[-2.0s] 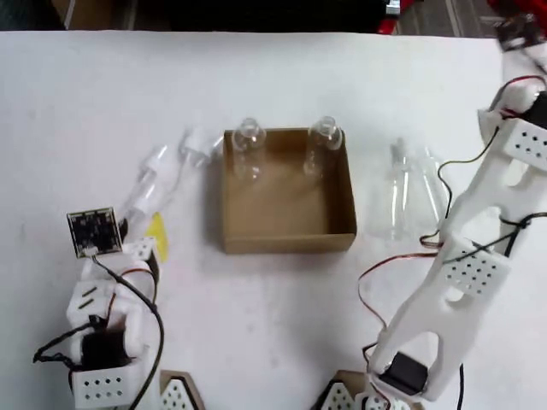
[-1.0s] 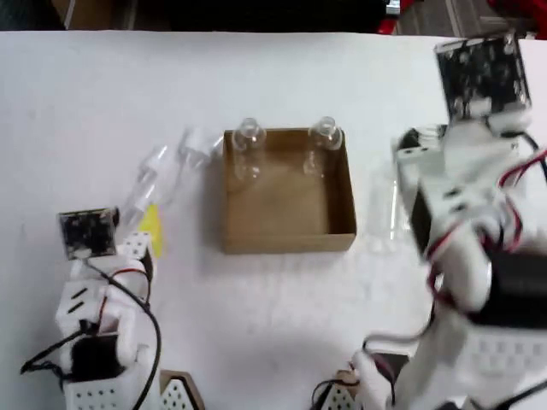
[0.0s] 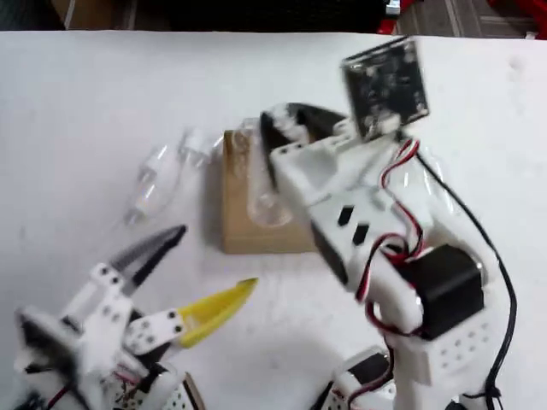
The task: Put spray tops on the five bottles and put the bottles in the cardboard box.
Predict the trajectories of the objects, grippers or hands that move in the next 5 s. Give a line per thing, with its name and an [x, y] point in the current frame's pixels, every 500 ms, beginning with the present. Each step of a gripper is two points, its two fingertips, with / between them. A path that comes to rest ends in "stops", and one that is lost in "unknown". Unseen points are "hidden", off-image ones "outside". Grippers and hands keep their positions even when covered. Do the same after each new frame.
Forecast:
clear plastic bottle: [273, 169] [259, 198] [251, 195] [286, 164] [295, 167] [297, 169] stops
left gripper: [186, 225]/[258, 278] [201, 197]/[268, 242] [189, 189]/[258, 227] [156, 206]/[224, 226] [145, 212]/[208, 216] stops
right gripper: [264, 112]/[288, 104] [243, 168]/[268, 153] [242, 170]/[267, 155] [268, 132]/[292, 124] [285, 138]/[305, 133] [284, 143]/[305, 137] [284, 143]/[308, 137] [284, 144]/[311, 137] [292, 149]/[321, 142] [327, 171]/[357, 167] [362, 194]/[393, 193]

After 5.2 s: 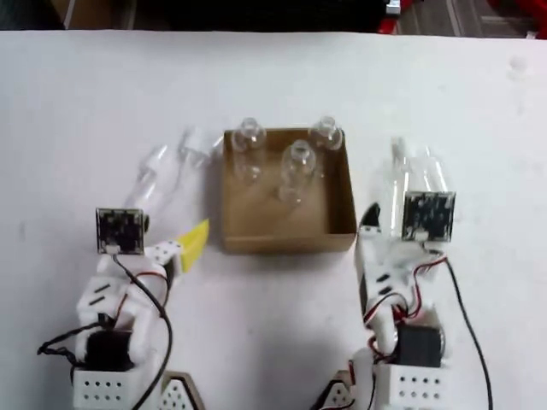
left gripper: [148, 215]/[209, 219] [148, 215]/[209, 219] [151, 213]/[211, 217] [150, 212]/[158, 212] [143, 211]/[153, 210] [144, 208]/[154, 208] [148, 206]/[159, 206] [154, 206]/[163, 206] stops
right gripper: [376, 202]/[408, 203] [375, 207]/[406, 209] [375, 207]/[394, 208] [385, 207]/[411, 212] [389, 207]/[402, 209] [390, 206]/[408, 208] [392, 197]/[406, 199] [393, 171]/[406, 171] [393, 151]/[412, 152] [394, 154]/[415, 157] [393, 162]/[412, 165]

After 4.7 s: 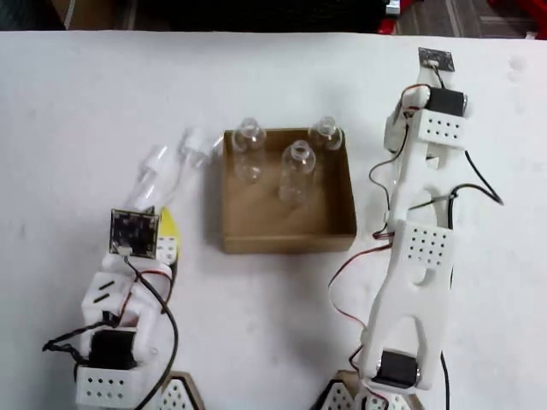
clear plastic bottle: [390, 205] [390, 205] [390, 203] [391, 202] [410, 174] [378, 198] [305, 188] [264, 188] [261, 191] [256, 198] [254, 202]
right gripper: [394, 161]/[415, 164] [392, 163]/[410, 166] [392, 162]/[409, 164] [392, 161]/[407, 163] [415, 125]/[432, 127] [373, 145]/[393, 142] [289, 135]/[309, 125] [241, 143]/[260, 132] [232, 155]/[248, 141] [228, 164]/[244, 152] [228, 172]/[243, 160]

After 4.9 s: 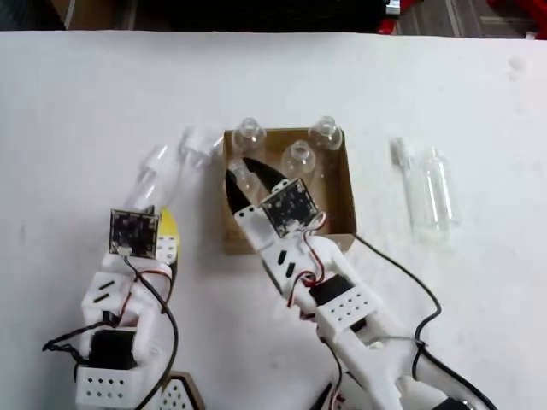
clear plastic bottle: [256, 201] [246, 206] [244, 209] stops
right gripper: [227, 169]/[243, 157] [230, 183]/[246, 173] [232, 190]/[248, 179] [233, 193]/[249, 183] [248, 187]/[266, 176] [267, 179]/[286, 166] [295, 182]/[314, 172] [325, 188]/[345, 182] [355, 195]/[376, 192] [351, 191]/[373, 188] [348, 191]/[368, 188]

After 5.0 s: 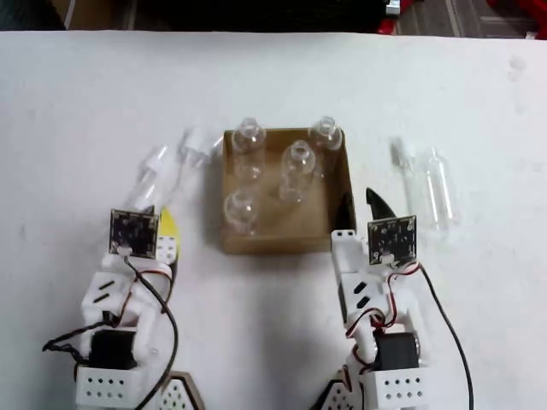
right gripper: [348, 191]/[368, 188] [348, 191]/[368, 188] [348, 192]/[368, 187] [347, 193]/[368, 187] [346, 193]/[368, 186] [346, 193]/[368, 186] [352, 192]/[374, 187] [362, 191]/[383, 188] [364, 191]/[396, 186] [377, 191]/[391, 190] [410, 163]/[424, 158]

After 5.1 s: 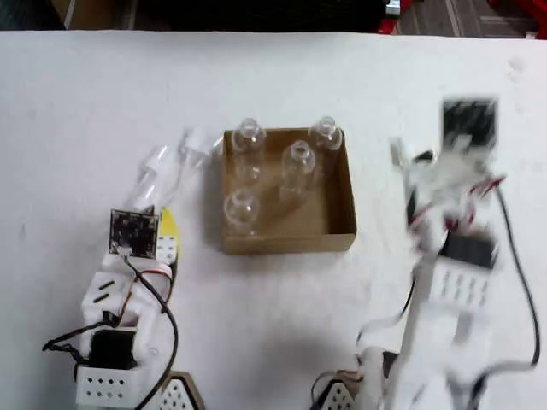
clear plastic bottle: hidden hidden [434, 193] [434, 193] [443, 190] [457, 185] hidden hidden [357, 185] [336, 199] [333, 208]
white spray top with tube: [403, 167] [403, 167] [403, 167] [398, 169] [392, 169] [392, 168] [392, 168] [392, 168] hidden [392, 168] [392, 168]
right gripper: [416, 157]/[431, 152] [419, 156]/[439, 155] [422, 154]/[446, 158] [424, 155]/[446, 160] [436, 150]/[453, 153] [445, 141]/[463, 144] [423, 147]/[443, 146] [396, 146]/[417, 144] [349, 134]/[365, 132] [323, 153]/[338, 150] [323, 168]/[335, 166]

